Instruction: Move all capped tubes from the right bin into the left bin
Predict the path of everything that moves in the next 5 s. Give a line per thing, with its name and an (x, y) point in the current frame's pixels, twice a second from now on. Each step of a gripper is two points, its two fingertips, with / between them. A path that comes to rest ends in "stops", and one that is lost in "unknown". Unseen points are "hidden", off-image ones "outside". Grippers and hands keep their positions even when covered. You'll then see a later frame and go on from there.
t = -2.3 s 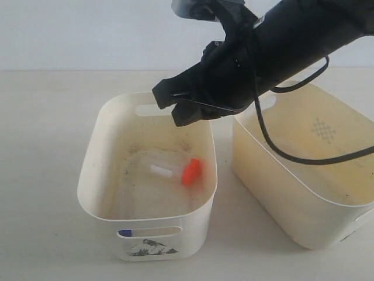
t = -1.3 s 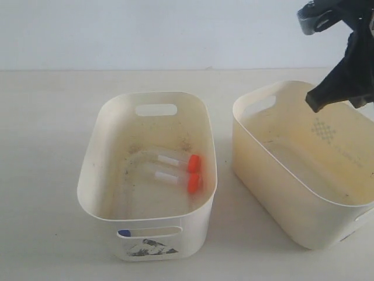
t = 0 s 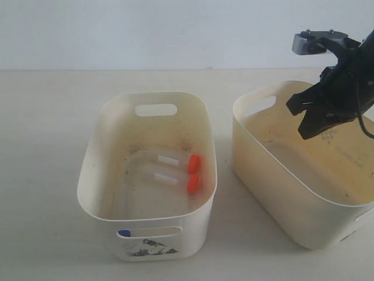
robot's right gripper: (321, 134)/(321, 134) (307, 145)/(307, 145) (299, 166)/(299, 166) (301, 171)/(301, 171) (300, 172)/(300, 172) (299, 178)/(299, 178) (290, 186)/(290, 186) (269, 181)/(303, 187) (269, 187)/(305, 188) (288, 193)/(309, 191) (290, 189)/(310, 188)

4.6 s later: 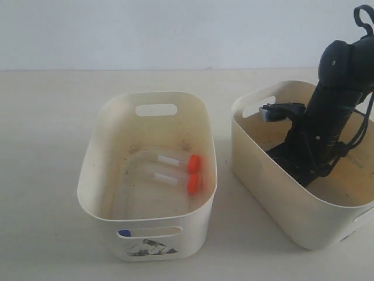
clear tube with blue cap: hidden (273, 166) (272, 124) (265, 99) (203, 111) (162, 169) (152, 210) (153, 212) (153, 211) (153, 213) (154, 215)
robot's right gripper: (289, 193)/(308, 191) (290, 183)/(309, 182) (301, 135)/(322, 133) (303, 110)/(325, 108) (219, 106)/(241, 100) (233, 107)/(234, 107) (342, 91)/(342, 91) (341, 91)/(341, 90) outside outside outside

